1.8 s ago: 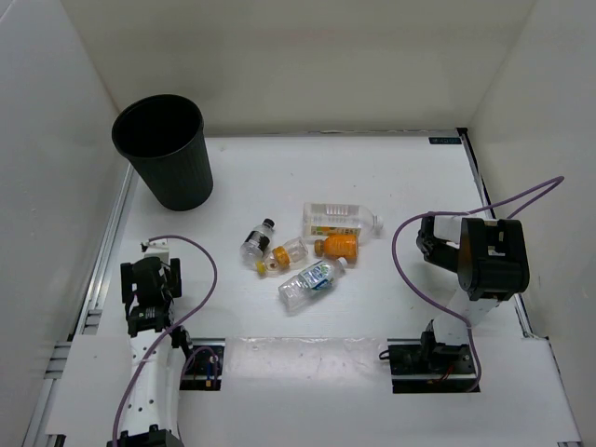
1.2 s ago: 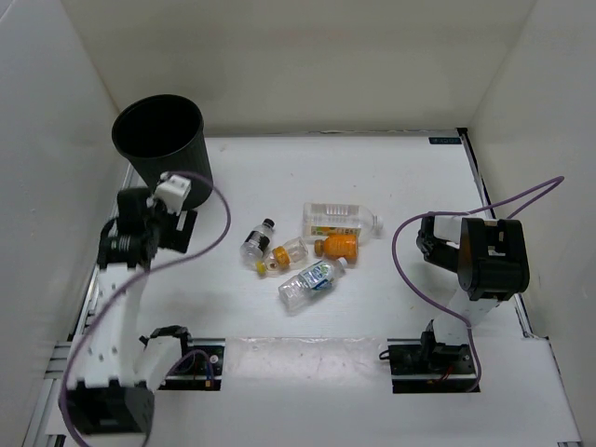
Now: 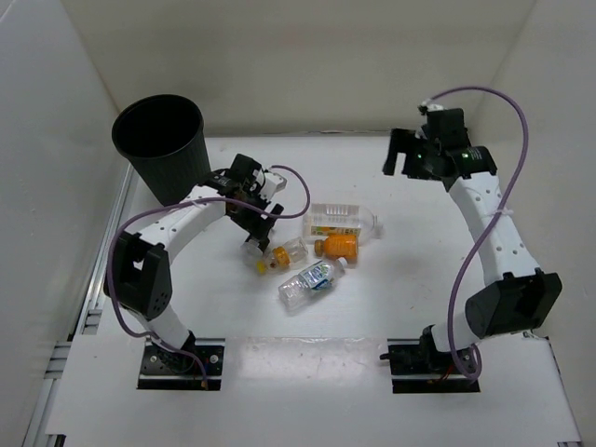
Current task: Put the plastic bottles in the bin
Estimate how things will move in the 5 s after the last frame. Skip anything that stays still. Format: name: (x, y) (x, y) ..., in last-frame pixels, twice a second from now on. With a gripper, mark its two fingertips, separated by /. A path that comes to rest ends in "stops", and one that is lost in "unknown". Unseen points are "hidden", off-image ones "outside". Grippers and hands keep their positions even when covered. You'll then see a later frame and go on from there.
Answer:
small clear bottle with black label: (257, 240) (256, 240) (258, 213) hidden hidden hidden hidden hidden hidden hidden hidden
robot's left gripper: (244, 221)/(266, 238) (247, 233)/(268, 249) (253, 223)/(265, 231) (159, 57)/(183, 64) (137, 115)/(166, 119) (125, 107)/(161, 110) (157, 119)/(194, 129) (169, 149)/(203, 161) (169, 152)/(202, 165) stops
robot's right gripper: (384, 169)/(417, 173) (333, 196)/(360, 185) (333, 202)/(361, 192) (333, 200)/(362, 192) (327, 209)/(356, 200) (329, 226)/(359, 219) (336, 243)/(367, 255) (340, 220)/(373, 220) (386, 218)/(416, 210) (362, 238)/(386, 220) (333, 225)/(352, 202)

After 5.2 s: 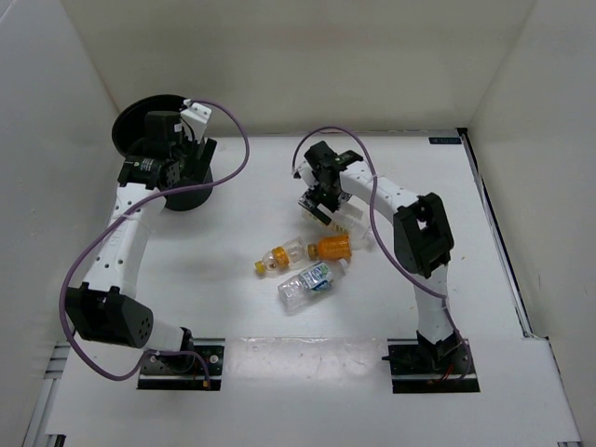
large clear juice bottle: (338, 219) (344, 226) (349, 202) (343, 109) (292, 137) (282, 138) (274, 139) (270, 138) (269, 138) (269, 138) (252, 125)
robot's left gripper: (166, 153)/(198, 167) (167, 155)/(199, 169) (172, 159)/(203, 173) (238, 154)/(254, 177) (266, 154)/(268, 171) (267, 153)/(270, 165) (267, 149)/(267, 163) (265, 152)/(266, 162) (265, 153)/(265, 163) (263, 151)/(265, 162) (256, 146)/(259, 157)
robot's right gripper: (327, 223)/(345, 201) (326, 234)/(346, 216) (328, 212)/(351, 203) (320, 94)/(335, 98) (271, 131)/(281, 133) (260, 135)/(268, 136) (256, 135)/(261, 136) (248, 135)/(252, 134) (247, 137)/(252, 137) (247, 141)/(256, 142) (274, 125)/(285, 124)

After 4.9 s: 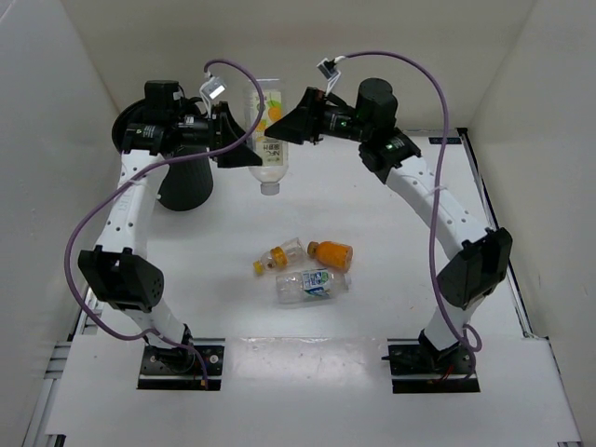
large clear juice bottle: (266, 136) (205, 88) (160, 81) (144, 105) (157, 136) (167, 147) (170, 149) hidden hidden hidden hidden
orange bottle: (331, 255) (331, 255) (331, 255) (331, 255) (331, 255) (338, 255) (336, 248) (338, 169) (282, 153) (269, 155) (264, 154)
robot's left gripper: (260, 148)/(262, 159) (208, 114)/(225, 125) (125, 82)/(160, 92) (119, 115)/(152, 121) (106, 104)/(144, 110) (108, 113)/(148, 120) (127, 131)/(164, 140) (200, 147)/(224, 166) (251, 155)/(259, 171) (255, 154)/(260, 171) (259, 158)/(263, 171)
robot's right gripper: (265, 130)/(277, 130) (309, 123)/(325, 118) (311, 161)/(330, 158) (321, 186)/(346, 184) (314, 241)/(340, 227) (323, 258)/(346, 241) (330, 252)/(340, 246) (333, 165)/(347, 167) (282, 146)/(289, 147) (267, 148)/(272, 150) (261, 147)/(266, 148)

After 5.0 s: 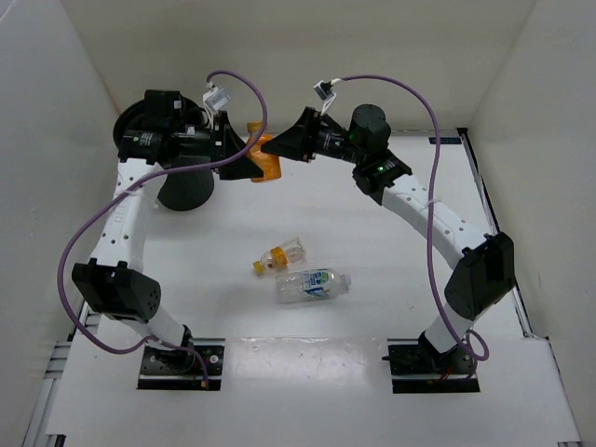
orange bottle: (264, 154) (257, 161) (250, 167) (234, 148) hidden (164, 146) (162, 147) (162, 147) (162, 147) hidden hidden
clear bottle with blue-green label: (311, 285) (311, 285) (311, 285) (311, 285) (311, 285) (311, 285) (313, 284) (312, 285) (307, 274) (322, 179) (297, 159)
small clear bottle with yellow cap: (280, 256) (280, 256) (280, 256) (280, 256) (280, 256) (280, 256) (280, 256) (280, 253) (271, 229) (260, 216) (246, 208)
robot's left gripper: (259, 158)/(263, 171) (260, 159)/(263, 169) (259, 162)/(262, 173) (245, 148)/(255, 161) (136, 79)/(166, 90) (129, 110)/(161, 123) (110, 119)/(149, 128) (123, 143)/(160, 153) (129, 144)/(166, 154) (219, 156)/(240, 179) (265, 166)/(270, 185)
robot's right gripper: (261, 147)/(266, 148) (249, 158)/(254, 159) (257, 151)/(266, 153) (273, 131)/(287, 132) (301, 167)/(328, 167) (289, 263)/(311, 242) (302, 296)/(315, 268) (295, 297)/(307, 269) (284, 282)/(293, 265) (321, 142)/(335, 142) (287, 136)/(293, 136)

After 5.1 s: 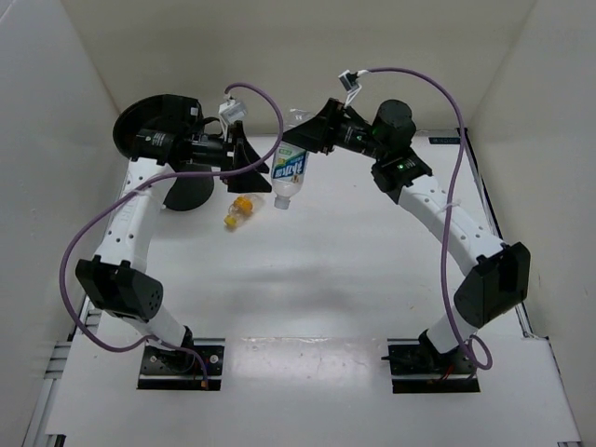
clear bottle with blue-green label: (292, 158) (277, 165) (270, 166) (251, 146) (214, 101) hidden (153, 136) stops
small clear bottle with yellow cap: (244, 207) (227, 198) (226, 197) (228, 196) (227, 196) (228, 196) (229, 196) (229, 196) (229, 196) (230, 196) (236, 166)
robot's left gripper: (269, 170)/(272, 187) (274, 173)/(271, 186) (274, 178)/(272, 183) (251, 158)/(260, 165) (168, 83)/(194, 93) (129, 107)/(157, 116) (121, 94)/(159, 103) (230, 146)/(253, 166) (224, 181)/(245, 199) (221, 189)/(242, 205) (230, 176)/(246, 187)
robot's right gripper: (281, 135)/(286, 135) (264, 142)/(268, 142) (256, 146)/(260, 144) (269, 140)/(284, 145) (307, 150)/(334, 155) (307, 170)/(336, 172) (309, 178)/(338, 179) (323, 200)/(353, 200) (333, 213)/(363, 214) stops

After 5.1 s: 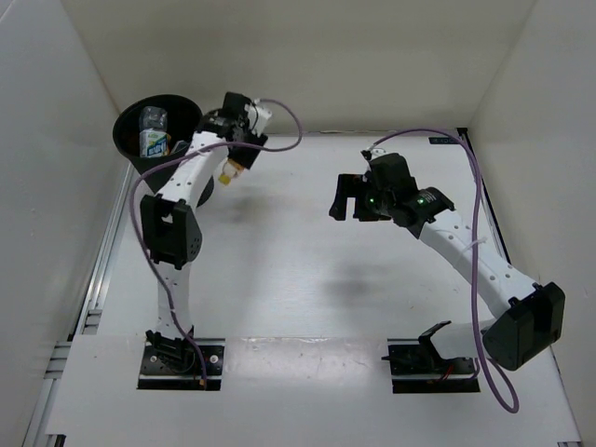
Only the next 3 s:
small clear bottle with yellow cap: (237, 160) (177, 108) (167, 138) stops
robot's left gripper: (232, 155)/(249, 165) (124, 58)/(154, 64) (146, 115)/(179, 121) (143, 139)/(180, 147) (154, 280)/(185, 290) (149, 277)/(182, 285) (150, 278)/(182, 286)
robot's right gripper: (331, 212)/(361, 212) (330, 212)/(360, 212) (332, 214)/(362, 214) (345, 214)/(376, 216) (386, 246)/(417, 254) (394, 261)/(423, 274) (394, 261)/(422, 274)

